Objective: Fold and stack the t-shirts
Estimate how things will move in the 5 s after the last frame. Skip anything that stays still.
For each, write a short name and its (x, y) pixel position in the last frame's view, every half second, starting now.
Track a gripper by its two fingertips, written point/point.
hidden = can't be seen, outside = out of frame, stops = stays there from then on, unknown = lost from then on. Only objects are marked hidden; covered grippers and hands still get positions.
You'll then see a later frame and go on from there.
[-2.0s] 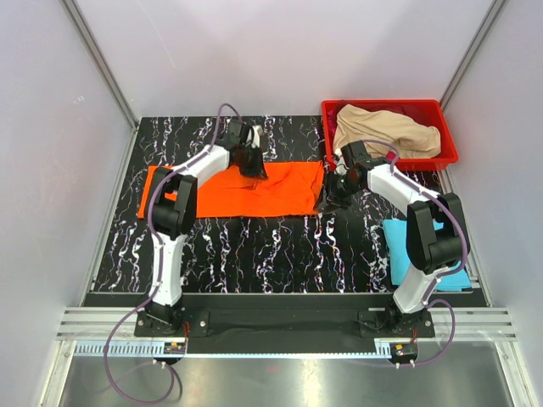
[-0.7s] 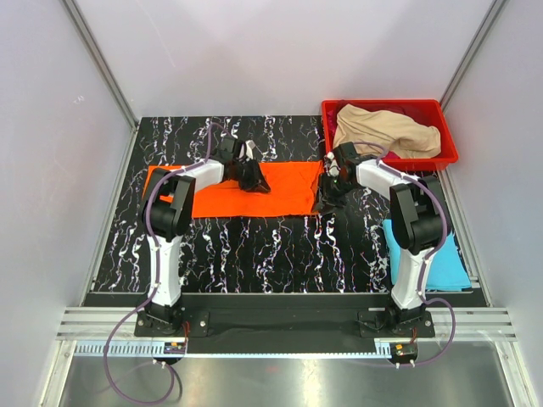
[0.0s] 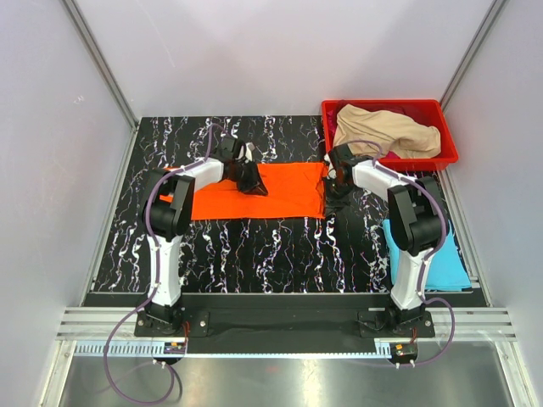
orange t-shirt: (236, 192) (237, 192) (237, 192) (237, 192) (239, 192) (240, 193) (240, 193) (240, 193) (233, 188) (223, 180) (230, 187)
robot's left gripper: (265, 193)/(267, 192) (263, 191)/(265, 190) (255, 203)/(256, 202) (246, 207)/(247, 207) (246, 208)/(247, 207) (246, 208)/(247, 207) (232, 192)/(237, 191) (181, 188)/(189, 186) (185, 200)/(194, 197) (190, 200)/(215, 193) (194, 194)/(219, 193)
robot's right gripper: (325, 215)/(325, 215) (325, 211)/(336, 209) (320, 216)/(329, 216) (321, 211)/(327, 211) (333, 211)/(333, 211) (343, 212)/(345, 212) (329, 194)/(342, 195) (285, 187)/(304, 194) (268, 182)/(291, 188) (250, 155)/(273, 152) (272, 119)/(301, 117)

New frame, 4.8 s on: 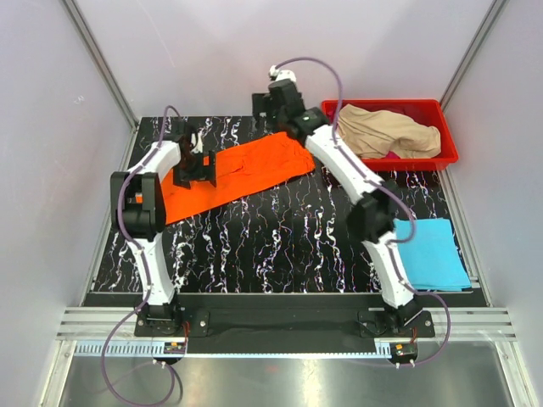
orange t-shirt: (225, 180) (237, 199) (249, 218) (250, 222) (245, 219) (242, 213) (244, 208) (264, 213) (265, 214) (262, 205) (260, 200)
robot's left gripper: (191, 188)/(216, 185) (207, 196)/(232, 198) (243, 233)/(265, 223) (225, 173)/(251, 168) (205, 184)/(225, 174) (223, 208)/(246, 206) (230, 225)/(252, 226) (264, 224)/(284, 215) (228, 191)/(249, 182) (215, 218)/(238, 210) (214, 236)/(234, 228)
robot's right gripper: (256, 123)/(282, 121) (301, 146)/(331, 144) (288, 155)/(315, 154) (281, 170)/(299, 170) (255, 163)/(272, 161) (259, 135)/(280, 136) (296, 161)/(322, 163) (289, 151)/(311, 154) (268, 172)/(281, 172) (255, 163)/(272, 161) (264, 153)/(283, 155)

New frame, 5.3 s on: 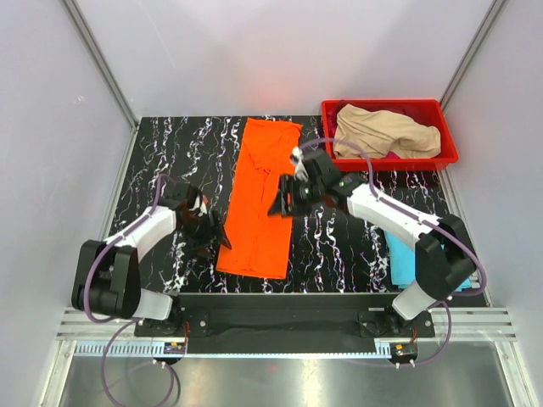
orange t-shirt: (260, 199) (260, 199) (260, 199) (260, 199) (261, 200) (264, 204) (266, 193) (266, 181) (266, 177) stops
robot's left gripper: (211, 256)/(230, 247) (208, 267)/(225, 257) (212, 267)/(224, 260) (216, 266)/(227, 258) (224, 264)/(224, 264) (233, 276)/(233, 276) (246, 236)/(246, 236) (242, 190)/(242, 190) (243, 184)/(243, 184) (240, 177)/(240, 177) (236, 180)/(243, 174)
robot's right gripper: (269, 214)/(282, 215) (280, 262)/(291, 267) (282, 268)/(291, 274) (278, 268)/(286, 273) (282, 272)/(282, 272) (294, 277)/(294, 277) (292, 244)/(292, 244) (295, 195)/(295, 195) (295, 186)/(295, 186) (293, 178)/(293, 178) (294, 173)/(297, 175)

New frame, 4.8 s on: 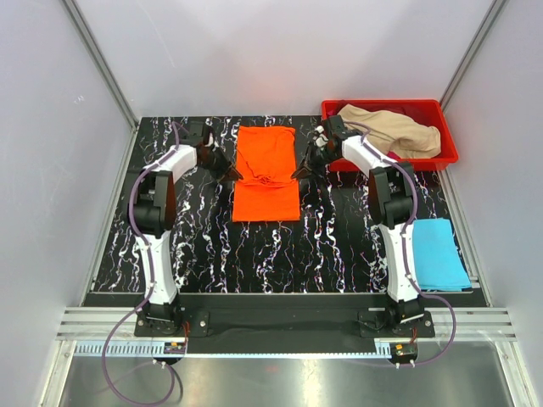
robot's left gripper: (241, 178)/(241, 178) (227, 169)/(235, 164) (251, 181)/(260, 177) (247, 181)/(250, 179) (243, 176)/(246, 174) (243, 210)/(245, 210) (237, 222)/(238, 221) (237, 222)/(237, 222) (223, 222)/(235, 216) (220, 223)/(231, 213) (223, 219)/(232, 210)
robot's right gripper: (293, 179)/(293, 179) (298, 169)/(306, 174) (286, 179)/(295, 183) (289, 189)/(297, 192) (284, 194)/(287, 196) (255, 218)/(255, 218) (267, 225)/(267, 225) (286, 228)/(286, 228) (292, 221)/(302, 225) (287, 214)/(295, 220) (287, 212)/(294, 218)

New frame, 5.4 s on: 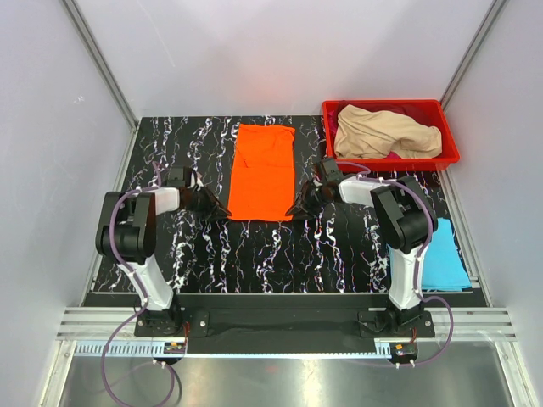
orange t-shirt: (262, 174) (261, 189) (265, 212) (270, 209) (271, 186) (273, 176) (273, 173) (272, 172) (275, 174) stops
robot's left gripper: (229, 216)/(231, 214) (233, 227)/(233, 227) (234, 260)/(234, 260) (234, 220)/(234, 220) (246, 163)/(246, 163) (246, 151)/(246, 151) (232, 147)/(238, 140) (252, 155)/(254, 153) (250, 193)/(251, 192) (249, 190)/(253, 188) (248, 203)/(252, 201)
robot's right gripper: (288, 215)/(291, 218) (290, 222)/(290, 222) (297, 265)/(297, 265) (290, 225)/(290, 225) (294, 176)/(294, 176) (298, 157)/(298, 157) (298, 141)/(305, 149) (288, 150)/(295, 154) (288, 184)/(291, 185) (296, 183)/(309, 187) (301, 193)/(309, 197)

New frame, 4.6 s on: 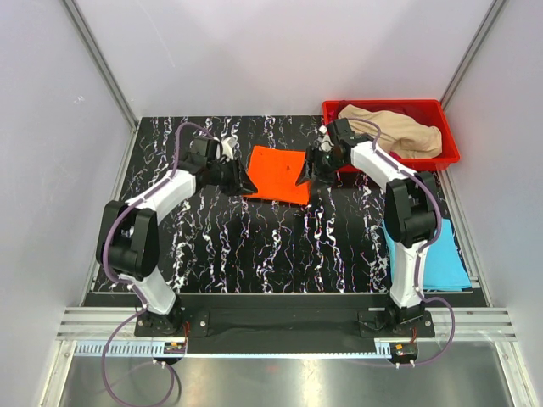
orange t-shirt: (277, 175) (277, 176) (274, 185) (272, 185) (272, 185) (272, 185) (272, 185) (272, 182) (273, 182) (271, 185) (276, 197)
robot's left gripper: (252, 192)/(256, 190) (247, 204)/(251, 203) (249, 209)/(257, 209) (258, 222)/(267, 214) (265, 229)/(272, 217) (268, 223)/(273, 211) (272, 216)/(272, 216) (274, 204)/(274, 204) (273, 197)/(273, 197) (270, 199)/(270, 199) (263, 224)/(268, 215)
robot's right gripper: (298, 185)/(311, 189) (298, 198)/(301, 200) (287, 198)/(302, 207) (312, 202)/(331, 215) (310, 202)/(329, 215) (310, 203)/(329, 216) (305, 203)/(320, 219) (287, 194)/(296, 211) (291, 186)/(297, 203) (297, 187)/(299, 196) (308, 195)/(308, 195)

